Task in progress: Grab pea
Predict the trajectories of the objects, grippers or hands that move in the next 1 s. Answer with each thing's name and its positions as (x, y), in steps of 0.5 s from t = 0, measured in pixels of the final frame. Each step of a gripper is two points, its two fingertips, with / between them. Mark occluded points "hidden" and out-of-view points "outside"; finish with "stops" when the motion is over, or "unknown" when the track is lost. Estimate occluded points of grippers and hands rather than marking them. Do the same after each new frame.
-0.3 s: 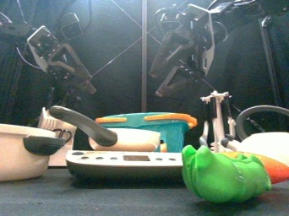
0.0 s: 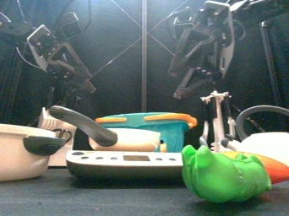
right gripper: (172, 74)/(177, 97) (215, 56)/(203, 100) (236, 113)/(214, 147)

